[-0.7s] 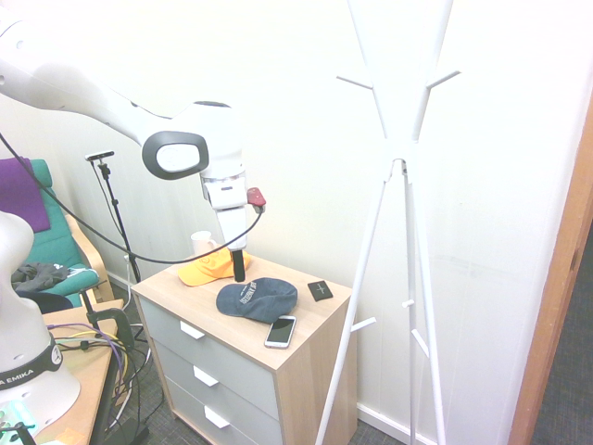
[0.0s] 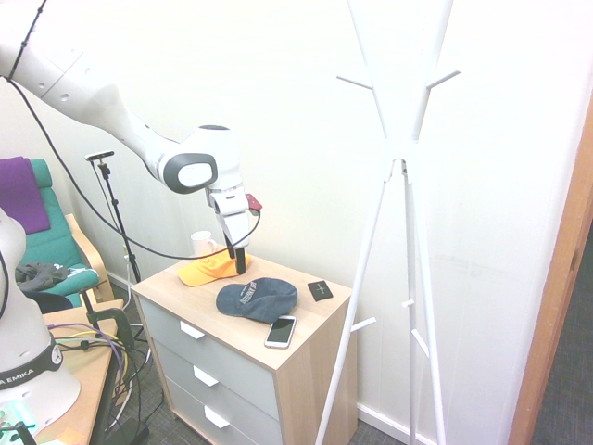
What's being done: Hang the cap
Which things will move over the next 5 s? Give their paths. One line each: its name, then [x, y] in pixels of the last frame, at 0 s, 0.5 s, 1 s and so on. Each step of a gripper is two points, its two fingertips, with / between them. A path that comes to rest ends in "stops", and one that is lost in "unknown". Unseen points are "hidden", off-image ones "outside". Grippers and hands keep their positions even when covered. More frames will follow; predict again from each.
dark blue baseball cap: [258, 299] [258, 299] [258, 299] [258, 299] [258, 299] [264, 290] [272, 277] [278, 241] [283, 164] [289, 99] [292, 108]
gripper: [243, 273]/[235, 258] [256, 298]/[247, 283] [267, 306]/[257, 292] [267, 305]/[257, 293] [266, 306]/[261, 299] [263, 302]/[263, 302] [268, 263]/[268, 263] [264, 211]/[264, 211] [274, 113]/[274, 113] [272, 21]/[272, 21] [287, 43]/[287, 43]

